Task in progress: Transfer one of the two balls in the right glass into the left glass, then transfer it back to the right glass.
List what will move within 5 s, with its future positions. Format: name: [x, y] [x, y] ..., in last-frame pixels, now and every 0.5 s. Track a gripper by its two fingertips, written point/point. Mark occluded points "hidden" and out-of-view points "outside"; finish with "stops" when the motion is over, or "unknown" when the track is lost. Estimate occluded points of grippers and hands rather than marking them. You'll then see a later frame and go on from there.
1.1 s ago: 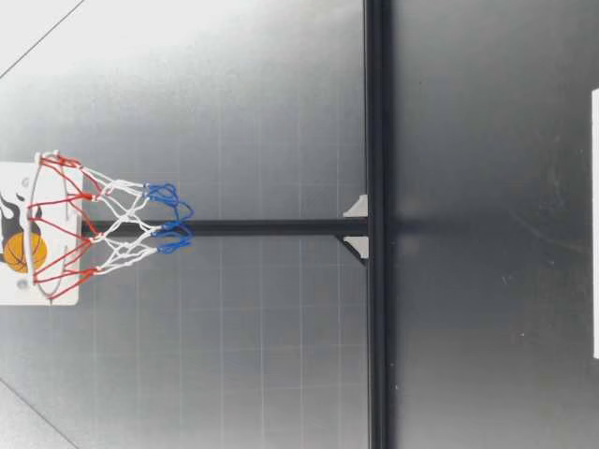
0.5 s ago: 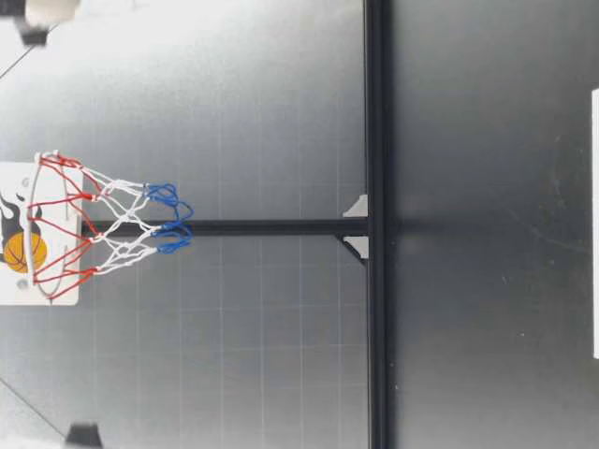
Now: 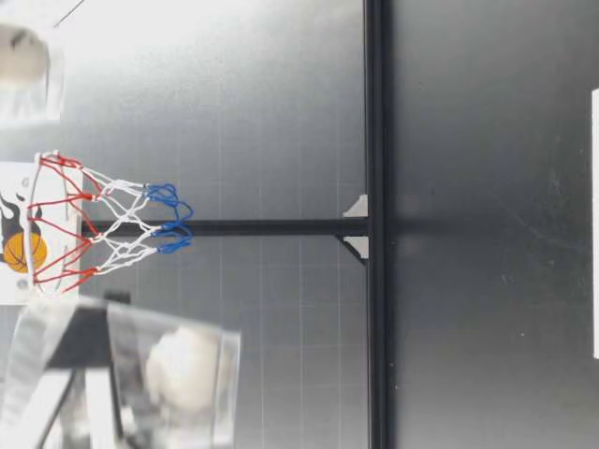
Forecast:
clear plastic glass: [122, 376] [113, 331] [104, 286] [98, 256] [97, 251] [99, 250] [105, 249] [96, 251] [69, 307] [39, 398] [28, 304]
clear plastic glass: [26, 73] hidden hidden hidden hidden hidden hidden hidden hidden [86, 70] [94, 217]
white ball: [186, 368] [176, 321] [165, 275] [158, 245] [157, 241] [160, 241] [165, 239] [158, 240] [102, 296] [22, 386] hidden
white ball: [18, 57] hidden hidden hidden hidden hidden hidden hidden hidden [128, 68] [138, 207]
left gripper: [91, 309]/[118, 294] [76, 256]/[107, 250] [61, 203]/[96, 206] [51, 163]/[88, 176] [50, 153]/[86, 170] [52, 158]/[88, 170] [58, 159]/[94, 168] [43, 159]/[80, 168] outside outside [9, 229]/[47, 224]
right gripper: outside outside outside [18, 296]/[54, 283] [23, 306]/[58, 292] [25, 310]/[60, 296] [28, 313]/[64, 299] [24, 309]/[60, 295] [12, 244]/[57, 242] [0, 145]/[59, 163] [0, 316]/[53, 320]

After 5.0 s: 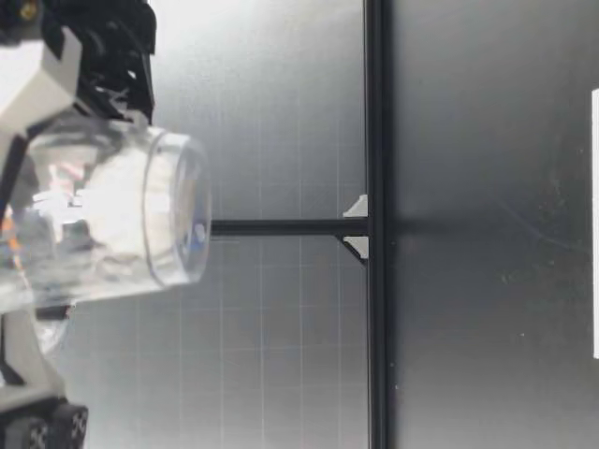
clear plastic glass: [28, 304] hidden hidden hidden [67, 341] hidden hidden hidden hidden hidden hidden
clear plastic glass: [94, 215] [101, 236] [97, 240] [93, 248] [118, 227] [138, 147] [161, 46] [164, 13] [112, 3] [108, 2] [103, 2]
white ball: [138, 206] [145, 225] [136, 231] [130, 238] [178, 207] [207, 119] [202, 33] hidden hidden hidden hidden
white ball: hidden hidden hidden hidden [126, 245] [130, 175] [155, 53] hidden hidden hidden hidden
left gripper: [9, 229]/[47, 224] outside outside outside [23, 253]/[56, 243] outside outside outside outside outside outside
right gripper: [0, 313]/[52, 318] [0, 342]/[58, 341] [0, 351]/[49, 348] [0, 358]/[41, 354] [27, 330]/[95, 332] [65, 227]/[127, 248] [115, 81]/[136, 126] [145, 17]/[157, 60] [136, 1]/[150, 29] [139, 0]/[153, 26] [134, 0]/[148, 24]

